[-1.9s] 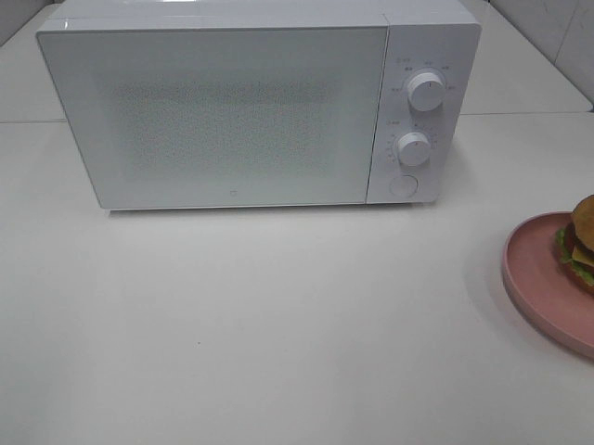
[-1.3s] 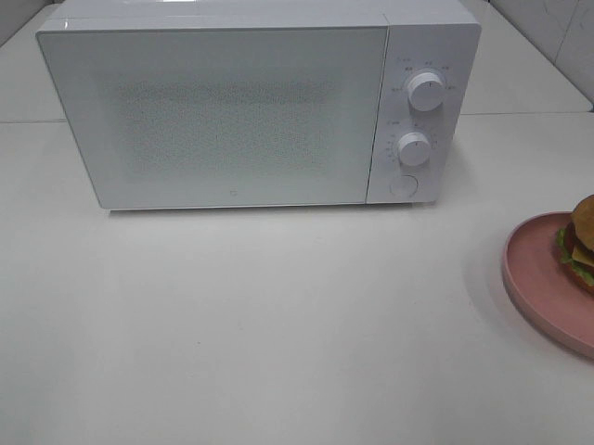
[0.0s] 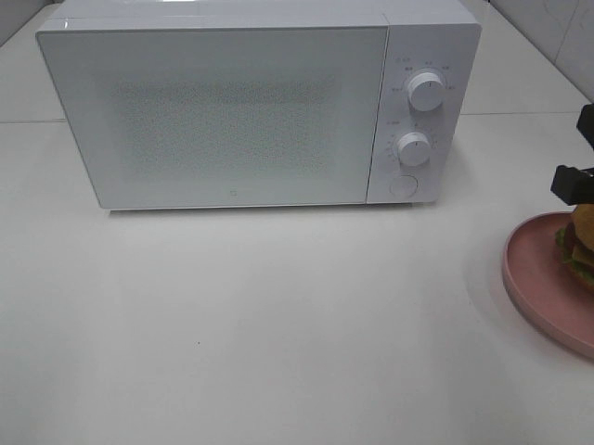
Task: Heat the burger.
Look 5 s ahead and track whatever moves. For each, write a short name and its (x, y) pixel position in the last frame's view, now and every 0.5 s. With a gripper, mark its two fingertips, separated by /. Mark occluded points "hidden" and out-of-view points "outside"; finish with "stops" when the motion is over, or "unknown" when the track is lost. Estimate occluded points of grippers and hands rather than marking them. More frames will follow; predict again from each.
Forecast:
black robot gripper: (555, 184)/(559, 172) (527, 179)/(532, 173) (484, 208)/(489, 203) (448, 216)/(453, 211) (422, 198)/(426, 193) (413, 196)/(416, 191) (405, 195)/(408, 190) (399, 193)/(402, 188) (395, 191)/(399, 186) stops

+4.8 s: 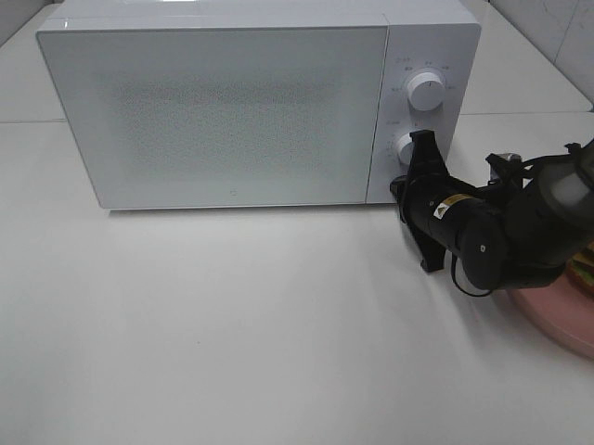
white microwave door: (223, 119) (223, 119) (198, 171) (140, 207) (122, 219) stops
black robot gripper: (393, 188)/(396, 183) (393, 188)/(396, 183) (393, 188)/(396, 183) (393, 188)/(396, 183) (393, 188)/(396, 183) (391, 189)/(394, 183) (398, 193)/(401, 188) (417, 216)/(422, 209) (417, 253)/(440, 251) (443, 250)/(472, 247) (475, 253)/(516, 243)

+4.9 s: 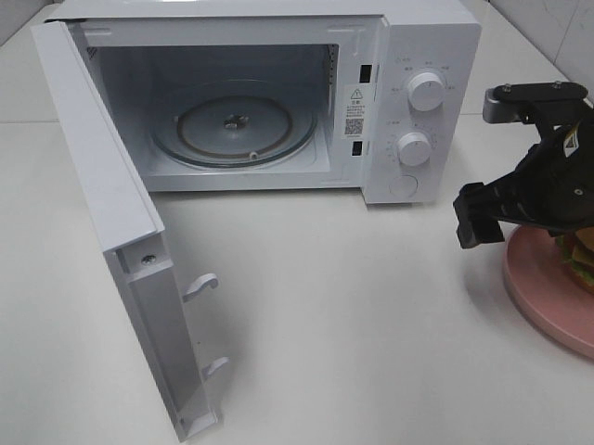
pink plate: (592, 287) (592, 287) (592, 287) (592, 286) (592, 284) (592, 282) (592, 280) (592, 282) (592, 284) (525, 276) (442, 267)
burger: (592, 246) (592, 246) (592, 246) (592, 244) (592, 242) (592, 241) (592, 239) (592, 242) (588, 245) (500, 232) (401, 221)
black robot gripper: (470, 241)/(501, 234) (498, 299)/(574, 282) (489, 304)/(551, 288) (499, 309)/(558, 295) (512, 310)/(560, 295) (526, 309)/(560, 292) (540, 309)/(560, 289) (556, 326)/(566, 309) (571, 347)/(574, 331) (540, 343)/(542, 326) (493, 331)/(496, 315)

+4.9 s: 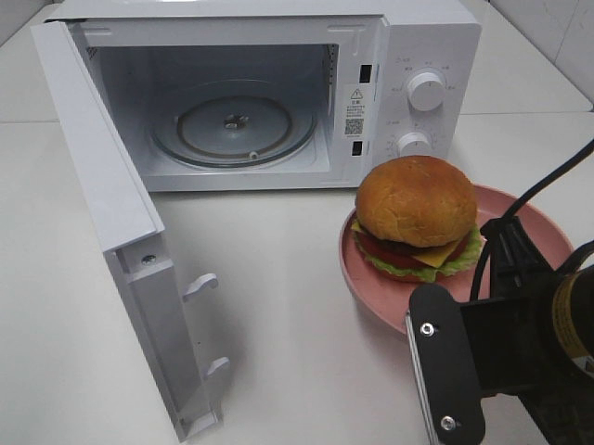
pink plate: (457, 267) (384, 269) (308, 257) (278, 228) (257, 219) (249, 210) (248, 195) (243, 178) (230, 158) (223, 142) (219, 128)
burger: (417, 219) (340, 228) (265, 217) (242, 189) (221, 181) (213, 174) (213, 159) (212, 143) (203, 124) (198, 108) (195, 96)
black robot gripper: (506, 332)/(509, 315) (444, 328)/(447, 312) (367, 311)/(369, 296) (329, 275)/(332, 261) (306, 263)/(309, 249) (297, 252)/(300, 239) (293, 233)/(296, 219) (286, 212)/(289, 199) (271, 188)/(273, 176) (260, 171)/(263, 159) (251, 157)/(254, 145)

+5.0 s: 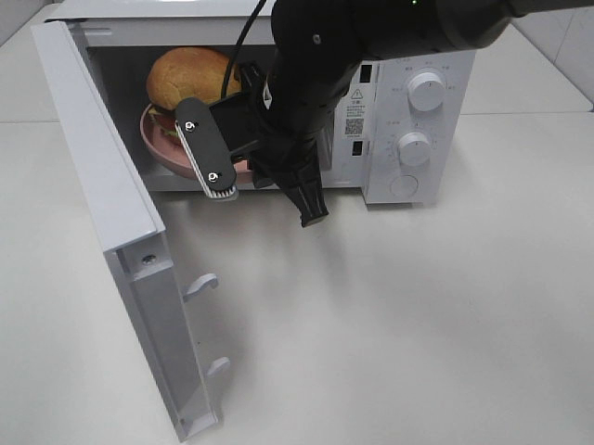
pink plate: (219, 128) (210, 123) (217, 117) (234, 111) (245, 106) (234, 109) (222, 112) (221, 112) (226, 119) stops
burger: (195, 96) (181, 94) (186, 90) (204, 85) (217, 82) (208, 83) (197, 86) (196, 86) (203, 91) stops
black robot gripper: (251, 157)/(254, 145) (236, 153)/(238, 141) (239, 146)/(241, 135) (254, 139)/(256, 128) (263, 133)/(265, 121) (253, 135)/(255, 124) (242, 138)/(243, 127) (239, 139)/(241, 128) (241, 147)/(243, 135) (241, 151)/(243, 127) (242, 156)/(244, 119)

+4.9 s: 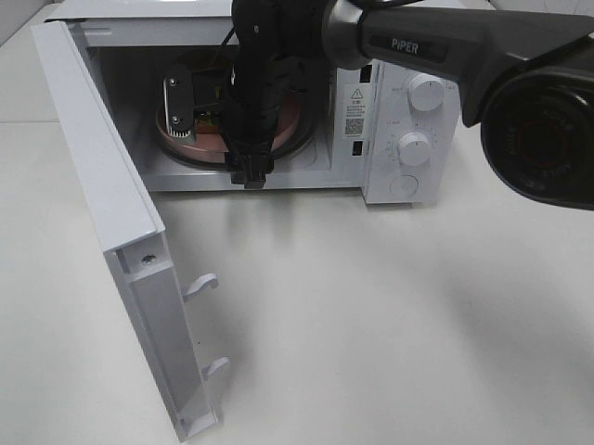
black robot gripper: (241, 157)/(243, 121) (243, 153)/(245, 113) (248, 156)/(250, 115) (277, 166)/(279, 124) (307, 177)/(308, 132) (336, 187)/(338, 141) (426, 209)/(434, 153) (510, 219)/(519, 168) outside outside outside

